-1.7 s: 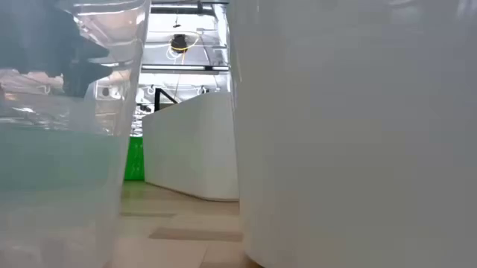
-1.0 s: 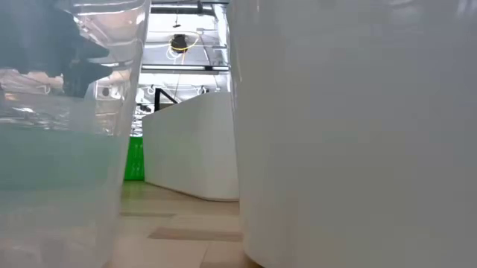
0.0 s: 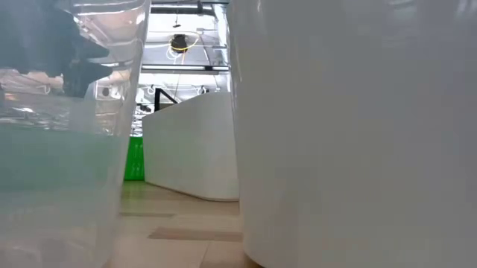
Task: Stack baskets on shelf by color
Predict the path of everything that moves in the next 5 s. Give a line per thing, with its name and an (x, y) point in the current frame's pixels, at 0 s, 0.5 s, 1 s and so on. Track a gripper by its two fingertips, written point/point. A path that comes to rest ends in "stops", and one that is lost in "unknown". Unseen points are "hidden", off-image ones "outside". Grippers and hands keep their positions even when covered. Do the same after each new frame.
robot's left gripper: (118, 71)/(112, 56) (120, 73)/(117, 58) (121, 78)/(122, 59) (120, 81)/(123, 64) (122, 59)/(122, 39) (113, 9)/outside outside (108, 13)/outside (108, 16)/outside (108, 20)/(105, 1) (108, 22)/(105, 3)
robot's right gripper: (382, 72)/(372, 87) (381, 73)/(372, 87) (376, 72)/(368, 82) (368, 36)/(365, 62) (364, 43)/(363, 67) (355, 5)/(357, 28) (368, 65)/(388, 77) (424, 91)/(437, 97) (371, 118)/(389, 122) (355, 159)/(375, 158) (366, 173)/(368, 173)

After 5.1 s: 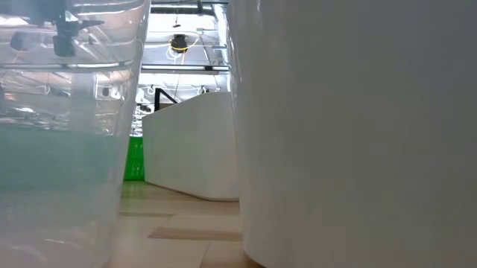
white plastic basket: hidden hidden hidden (234, 72) (233, 75) (232, 79) (231, 83) stops
robot's right gripper: (367, 170)/(368, 170) (340, 114)/(341, 114) (263, 41)/(263, 42) (248, 86)/(249, 86) (252, 97)/(255, 97) (249, 90)/(262, 94) (274, 66)/(283, 67) (301, 75)/(306, 74) (313, 66)/(317, 66) (303, 59)/(306, 61) (308, 73)/(312, 75)

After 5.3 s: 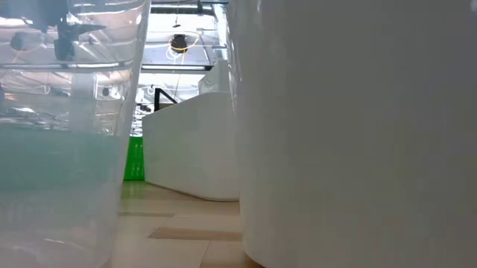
white plastic basket: (231, 83) (229, 83) (226, 83) (224, 83) (217, 83) (192, 82) (192, 82) (194, 83) stops
robot's left gripper: (110, 27)/(109, 8) (110, 28)/(108, 9) (110, 30)/(109, 11) (110, 30)/(109, 11) (111, 30)/(110, 12) (111, 32)/(111, 14) (112, 33)/(111, 15) (112, 33)/(111, 15) (112, 33)/(111, 15) (112, 33)/(111, 14) (113, 39)/(113, 20)
robot's right gripper: (295, 93)/(299, 94) (265, 97)/(269, 98) (238, 66)/(241, 69) (264, 53)/(267, 54) (252, 86)/(255, 86) (223, 53)/(225, 55) (209, 40)/(211, 43) (205, 72)/(208, 75) (206, 65)/(209, 68) (280, 46)/(283, 52) (260, 105)/(271, 117)

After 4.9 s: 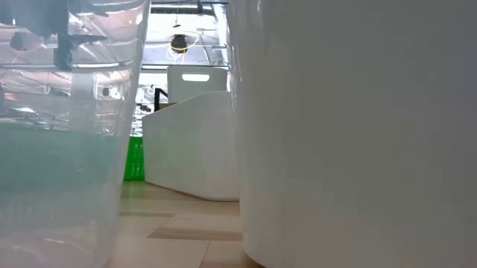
white plastic basket: (215, 146) (220, 146) (231, 141) (241, 18) (244, 2) (235, 14) (223, 27) (212, 39) (209, 47) stops
large glossy white bin: (359, 132) (359, 132) (372, 132) stops
robot's right gripper: (261, 91)/(271, 104) (268, 168)/(281, 170) (288, 158)/(288, 158) (269, 4)/(269, 4) (237, 19)/(237, 19) (224, 43)/(224, 43) (223, 55)/(223, 56) (222, 69)/(224, 71) stops

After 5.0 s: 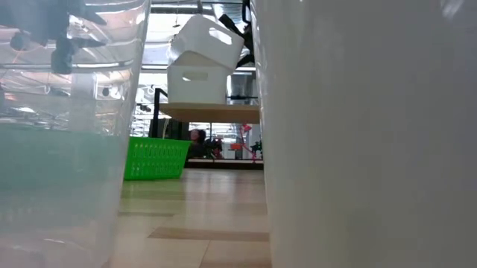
white plastic basket: (206, 46) (209, 42) (212, 49) (211, 49) (209, 51) (210, 54) (212, 55) (212, 58) (211, 59) (208, 68) (206, 68)
robot's right gripper: (221, 67)/(225, 71) (221, 65)/(223, 66) (228, 71)/(230, 72) (226, 68)/(229, 71) (224, 67)/(229, 71) (227, 68)/(232, 72) (228, 68)/(233, 72) (229, 70)/(235, 74) (228, 69)/(234, 73) (223, 65)/(236, 74) (219, 58)/(233, 69)

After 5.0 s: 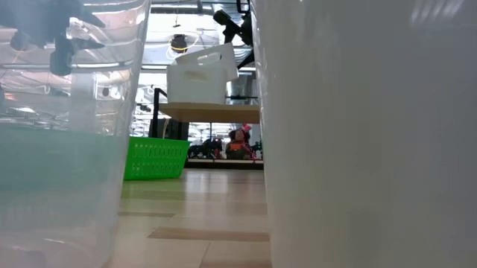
robot's right gripper: (219, 58)/(233, 69) (248, 50)/(263, 58) (238, 74)/(250, 79) (238, 73)/(247, 77) (234, 64)/(241, 67) (230, 72)/(237, 75) (215, 11)/(222, 18) (194, 1)/(202, 5) (206, 20)/(209, 20) (211, 32)/(210, 31) (212, 53)/(209, 50)

